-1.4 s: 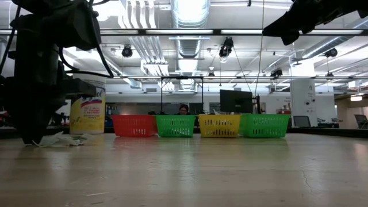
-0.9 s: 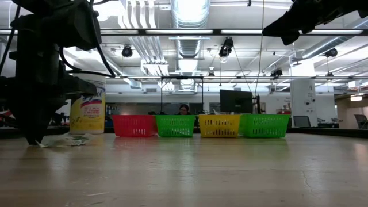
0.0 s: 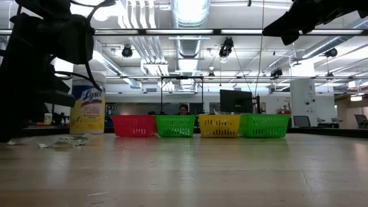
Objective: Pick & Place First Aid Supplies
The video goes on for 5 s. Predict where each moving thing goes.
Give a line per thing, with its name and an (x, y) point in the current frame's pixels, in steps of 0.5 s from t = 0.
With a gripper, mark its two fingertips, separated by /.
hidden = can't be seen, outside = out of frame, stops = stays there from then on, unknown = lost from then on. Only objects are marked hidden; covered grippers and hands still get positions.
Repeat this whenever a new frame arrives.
small white bandage packet: (8, 143) (18, 142) (29, 142) (33, 142) (33, 142) (34, 142) (33, 143) (33, 143) (31, 142) (29, 127) (71, 80)
robot's left gripper: (11, 135)/(11, 135) (25, 123)/(26, 123) (24, 123)/(32, 124) (20, 116)/(29, 117) (49, 121)/(59, 119) (48, 128)/(57, 128) (43, 139)/(52, 139) (42, 138)/(49, 139) (44, 134)/(46, 134) (47, 125)/(47, 125) (70, 73)/(70, 73)

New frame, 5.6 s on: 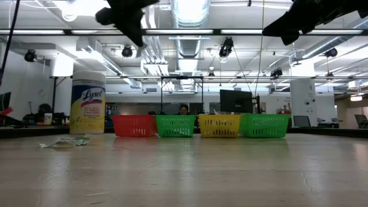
small white bandage packet: (141, 50) (148, 79) hidden hidden hidden hidden hidden hidden hidden hidden hidden
robot's left gripper: (137, 42)/(137, 42) (151, 67)/(151, 67) (147, 100)/(147, 100) (136, 116)/(136, 116) (135, 118)/(135, 118) (138, 111)/(140, 113) (136, 88)/(139, 87) (124, 77)/(126, 75) (98, 68)/(97, 64) (63, 99)/(56, 97) (57, 119)/(51, 120)

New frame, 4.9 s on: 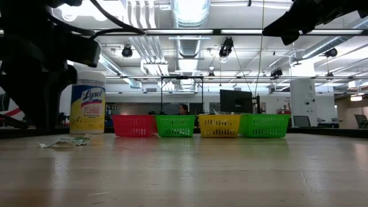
wide white bandage packet: (57, 143) (57, 143) (55, 143) (51, 143) (47, 135) (84, 79) (134, 43) (147, 63) (138, 89) (126, 114) (126, 114)
robot's left gripper: (55, 118)/(47, 119) (53, 129)/(45, 131) (46, 139)/(39, 142) (39, 142)/(39, 142) (34, 137)/(34, 137) (60, 80)/(60, 80) (128, 36)/(128, 36) (142, 57)/(142, 57) (138, 93)/(138, 93) (133, 115)/(133, 115) (132, 116)/(132, 116)

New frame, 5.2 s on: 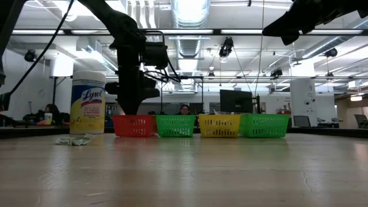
robot's left gripper: (132, 116)/(132, 116) (130, 115)/(135, 116) (133, 98)/(140, 95) (117, 92)/(122, 89) (108, 89)/(118, 85) (105, 91)/(117, 87) (101, 108)/(113, 107) (95, 118)/(107, 119) (94, 123)/(105, 125) (91, 125)/(101, 128) (81, 129)/(91, 133)

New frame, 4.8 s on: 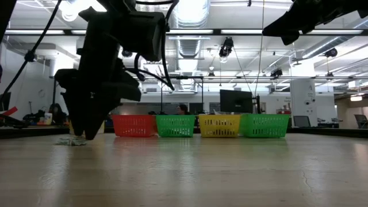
long white bandage packet: (79, 139) (81, 139) (82, 139) (84, 139) (85, 138) (103, 115) (138, 75) (152, 68) (148, 84) (145, 101) hidden
green-printed bandage packet: (71, 142) (73, 142) (75, 142) (77, 142) (79, 142) stops
robot's left gripper: (83, 128)/(92, 132) (85, 129)/(95, 132) (85, 130)/(93, 133) (94, 132)/(98, 133) (98, 133)/(98, 133) (105, 109)/(106, 109) (144, 60)/(144, 60) (158, 42)/(158, 42) (151, 56)/(151, 56) (147, 88)/(147, 88) (143, 103)/(143, 103)

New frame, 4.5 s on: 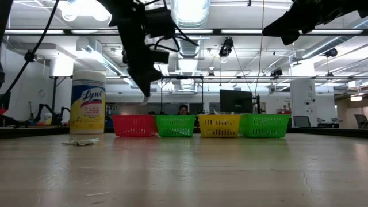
robot's left gripper: (147, 88)/(147, 88) (143, 103)/(143, 103) (142, 111)/(142, 111) (145, 113)/(145, 113) (144, 112)/(147, 114) (134, 100)/(137, 103) (127, 94)/(131, 89) (121, 90)/(132, 84) (113, 97)/(131, 94) (92, 119)/(112, 118) (87, 123)/(107, 122)

